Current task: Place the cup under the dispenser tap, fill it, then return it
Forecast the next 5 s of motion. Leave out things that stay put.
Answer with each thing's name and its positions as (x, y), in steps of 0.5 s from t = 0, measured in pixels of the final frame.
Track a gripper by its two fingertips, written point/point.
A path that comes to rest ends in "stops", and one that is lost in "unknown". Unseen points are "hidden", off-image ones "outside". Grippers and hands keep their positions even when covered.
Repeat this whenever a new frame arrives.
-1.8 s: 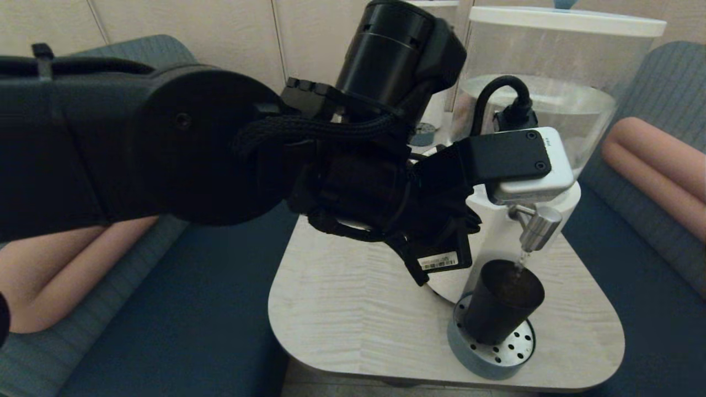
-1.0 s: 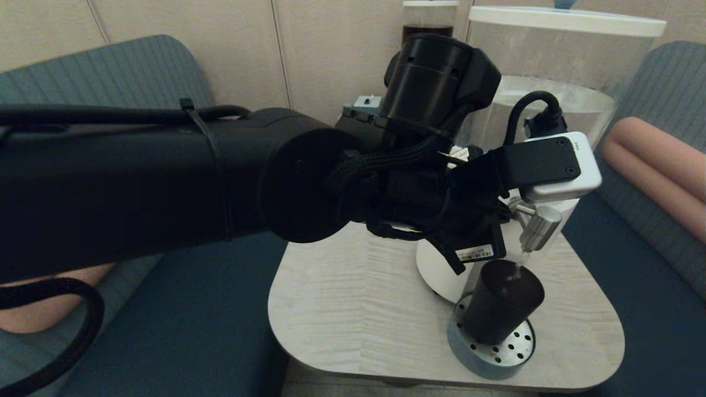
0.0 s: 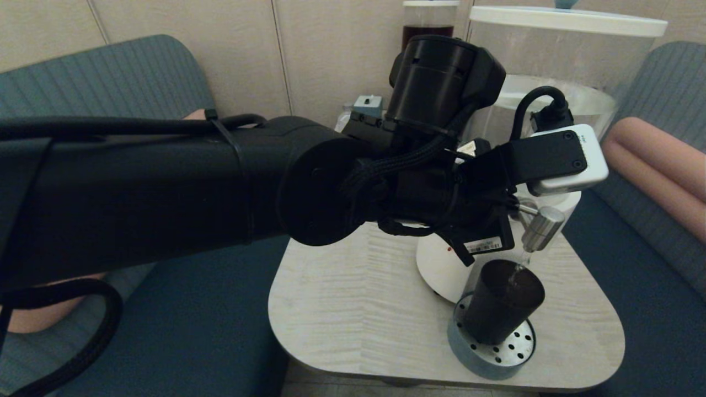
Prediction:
robot's left gripper: (514, 198)/(514, 200) (515, 198)/(516, 200) (514, 189)/(514, 190) (488, 198)/(488, 200) (491, 208)/(491, 209) (507, 218)/(508, 220) (518, 210)/(519, 211) (524, 204)/(524, 206) (524, 207)/(524, 209) (528, 199)/(529, 200) (529, 199)/(530, 201)

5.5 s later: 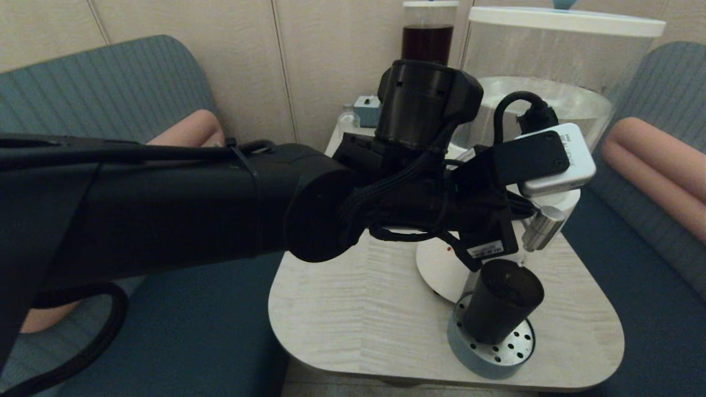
robot's left gripper: (525, 201)/(526, 203) (514, 196)/(514, 198) (512, 191)/(513, 193) (516, 196)/(516, 197) (520, 195)/(520, 197) (523, 195)/(523, 197) (526, 194)/(527, 196) (528, 193)/(528, 195) (522, 165)/(522, 167) (459, 174)/(460, 176) (414, 209)/(415, 210)

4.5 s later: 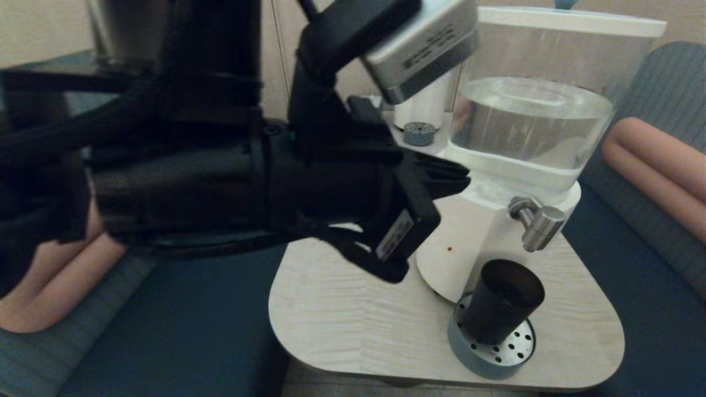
robot's left gripper: (464, 168)/(465, 170) (415, 210)/(417, 212) (408, 212)/(409, 214) (402, 256)/(403, 258) (415, 284)/(416, 285) (435, 284)/(436, 286) (453, 290)/(454, 291) (453, 292)/(463, 303) (449, 274)/(485, 311) (461, 273)/(505, 318) (463, 273)/(511, 321)

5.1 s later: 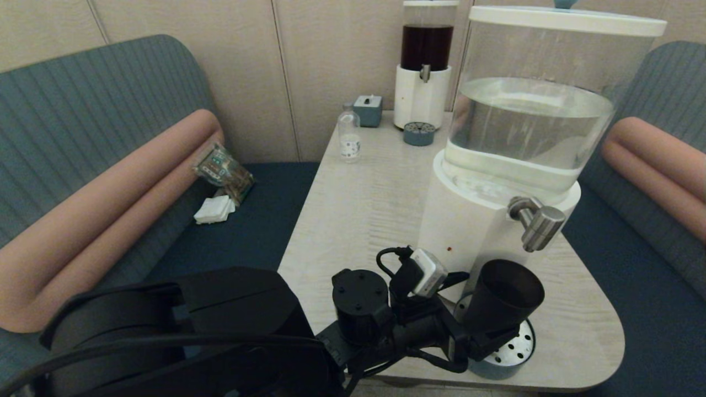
dark plastic cup: (502, 302) (502, 302) (502, 301) (501, 301) (499, 297) (492, 289) (493, 288) (491, 292) (470, 287) (420, 256) (361, 217)
robot's left gripper: (465, 272)/(513, 320) (467, 269)/(516, 316) (467, 266)/(516, 311) (467, 265)/(515, 309) (467, 265)/(515, 307) (476, 271)/(505, 296) (478, 272)/(506, 297) (478, 277)/(508, 304) (460, 274)/(489, 299) (419, 258)/(445, 279) (354, 213)/(377, 226)

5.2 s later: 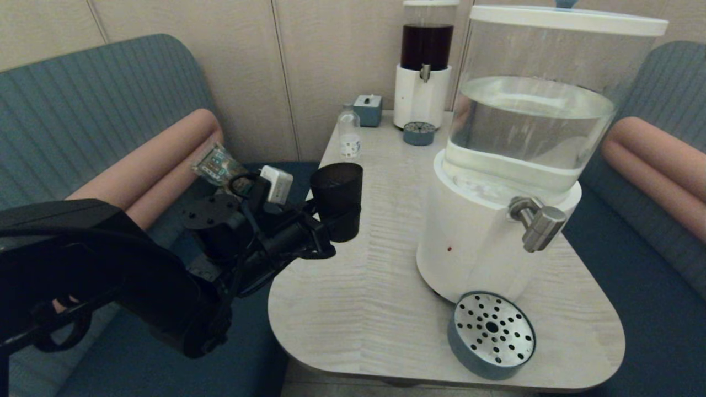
dark plastic cup: (338, 202) (328, 198) (319, 194) (317, 202) (317, 210) stops
robot's left gripper: (334, 193)/(356, 204) (318, 171)/(339, 179) (315, 184)/(334, 191) (311, 197)/(329, 204) (313, 203)/(330, 210) (313, 205)/(330, 211) (312, 204)/(330, 210) (309, 202)/(334, 211) (306, 205)/(335, 216) (296, 221)/(328, 232) (271, 228)/(308, 244)

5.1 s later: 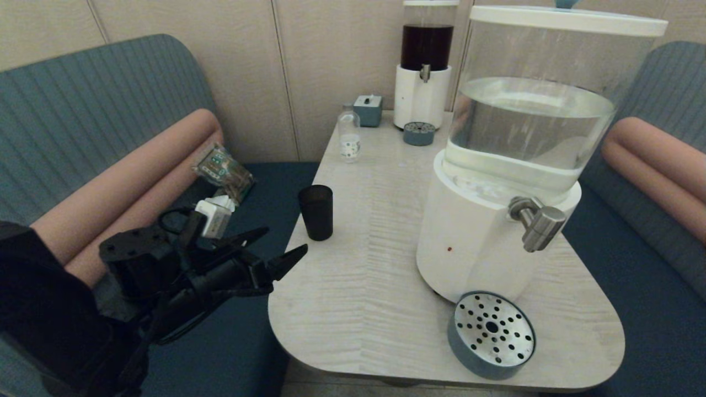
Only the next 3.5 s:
robot's left gripper: (266, 227)/(305, 244) (219, 223)/(240, 233) (100, 205)/(101, 204) outside outside outside outside outside

